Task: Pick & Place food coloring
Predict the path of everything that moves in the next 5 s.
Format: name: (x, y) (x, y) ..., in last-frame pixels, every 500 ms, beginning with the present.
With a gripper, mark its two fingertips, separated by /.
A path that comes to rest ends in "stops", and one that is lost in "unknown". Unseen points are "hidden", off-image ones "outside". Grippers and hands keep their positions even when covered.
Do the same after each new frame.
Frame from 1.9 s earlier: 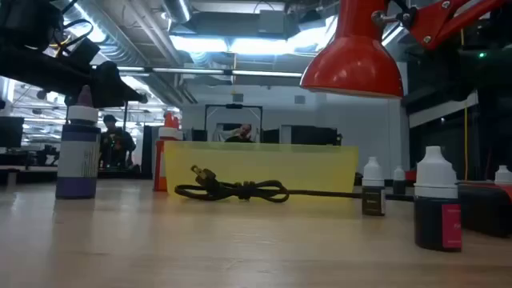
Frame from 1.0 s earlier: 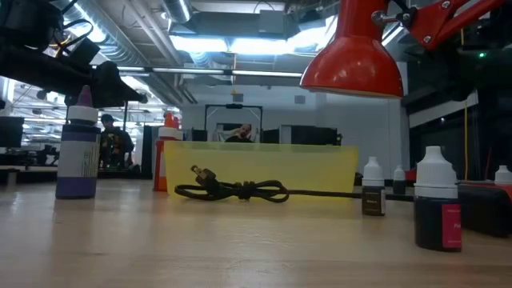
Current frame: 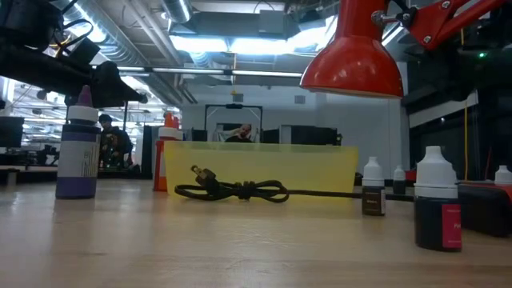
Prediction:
robot's right gripper: (409, 59)/(422, 83) (409, 59)/(422, 83) (409, 59)/(422, 83) (409, 59)/(422, 83) (409, 59)/(422, 83) (408, 59)/(421, 84) (392, 28)/(405, 49) outside outside outside outside

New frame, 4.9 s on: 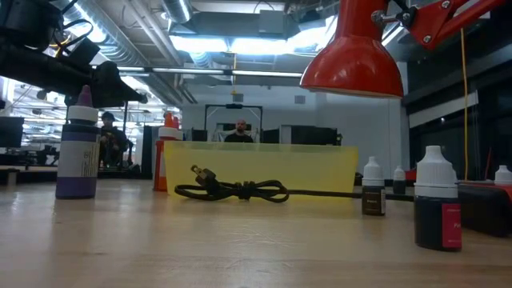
robot's right gripper: outside outside outside outside outside/(279, 20) (494, 183)/(304, 155) (504, 268)/(325, 208) (470, 251)/(348, 213) (467, 246)/(373, 219) (472, 242)/(374, 214) (470, 234)/(373, 209)

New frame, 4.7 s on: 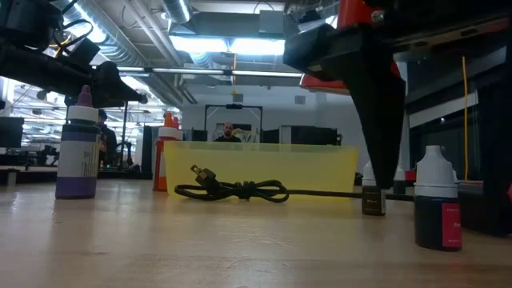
pink-label food coloring bottle: (438, 201) (444, 193) (450, 186) (337, 2) (250, 2) (258, 54) (265, 106) (270, 137) hidden hidden hidden
robot's right gripper: (469, 235)/(371, 208) (455, 230)/(383, 211) (443, 202)/(413, 197) outside outside/(248, 1) (251, 70)/(250, 72) (266, 123)/(269, 124) (273, 149)/(279, 150) (292, 170)/(298, 170) (302, 179)/(308, 179) (297, 180)/(312, 179)

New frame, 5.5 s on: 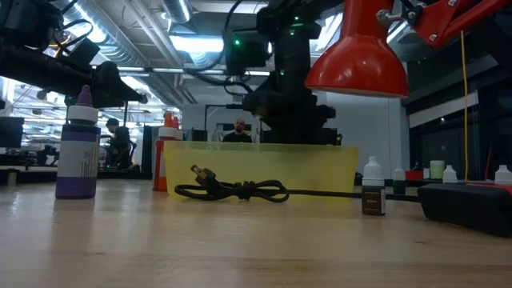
robot's right gripper: (285, 169)/(300, 168) (266, 115)/(274, 119) (272, 38)/(261, 53) (327, 24)/(268, 43) (363, 173)/(294, 159) (380, 195)/(314, 183) (403, 199)/(336, 188) (405, 206)/(340, 193) (389, 190)/(351, 183) (385, 191)/(359, 186) (376, 190)/(363, 188)

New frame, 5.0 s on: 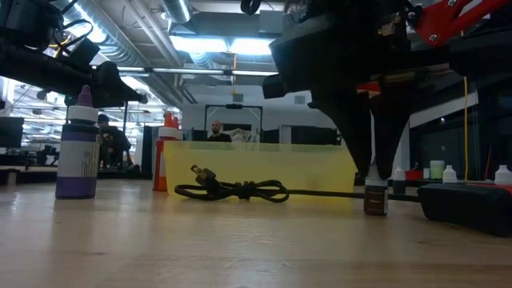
brown-label food coloring bottle: (376, 187) (367, 173) (358, 159) (326, 144) (293, 128) (265, 117) (252, 122) (245, 129) (258, 139) hidden hidden
robot's right gripper: (376, 190)/(363, 188) (381, 188)/(367, 186) (359, 160)/(345, 158) (318, 112)/(306, 112) (288, 114)/(279, 112) (269, 108)/(262, 105) (261, 115)/(256, 112) (249, 120)/(247, 117) (261, 138)/(262, 138) (274, 159)/(276, 158) (291, 171)/(293, 170)

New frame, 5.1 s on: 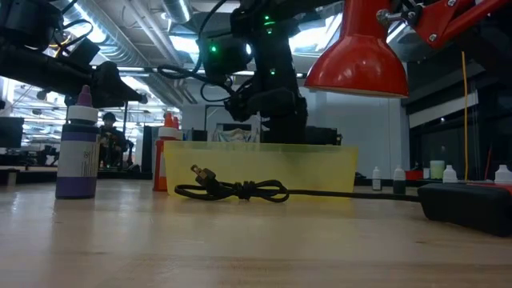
robot's right gripper: (293, 171)/(295, 170) (296, 178)/(298, 177) (293, 178)/(295, 177) (285, 170)/(290, 168) (272, 138)/(284, 135) (308, 104)/(329, 106) (392, 116)/(419, 119) (457, 130)/(482, 133) (489, 149)/outside (487, 150)/outside (478, 168)/(509, 171)

